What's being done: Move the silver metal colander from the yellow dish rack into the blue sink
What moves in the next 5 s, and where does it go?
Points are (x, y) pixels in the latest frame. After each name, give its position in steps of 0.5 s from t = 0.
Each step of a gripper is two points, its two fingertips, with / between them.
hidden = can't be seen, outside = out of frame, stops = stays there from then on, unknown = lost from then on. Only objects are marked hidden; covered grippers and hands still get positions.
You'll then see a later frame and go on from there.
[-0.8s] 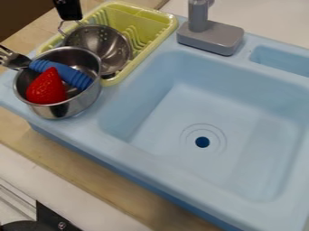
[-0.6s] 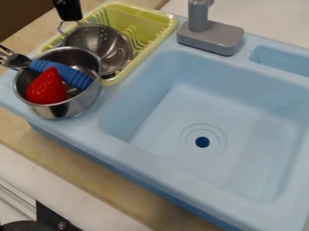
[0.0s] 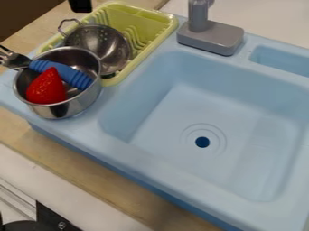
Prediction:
silver metal colander: (97, 51) (97, 51) (97, 51) (95, 52) (95, 50) (97, 26) (99, 2) (115, 2) (131, 7) (155, 47) (180, 87)
black robot gripper: (82, 11)/(97, 0) (95, 24)/(105, 7) (97, 39)/(106, 20) (97, 48)/(104, 34) (102, 45)/(105, 39) (104, 23)/(107, 19) (105, 0)/(109, 0) (124, 0)/(127, 0) (144, 0)/(148, 0) (170, 36)/(174, 31) (195, 71)/(200, 63)

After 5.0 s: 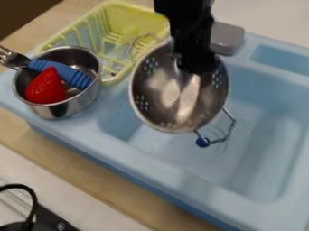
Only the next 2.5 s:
silver metal colander: (180, 87) (188, 97) (197, 107) (204, 113) (205, 109) (204, 106)
black robot gripper: (195, 71)/(200, 63) (202, 83)/(207, 74) (209, 94)/(213, 84) (208, 98)/(218, 82) (203, 93)/(220, 69) (183, 64)/(202, 34)

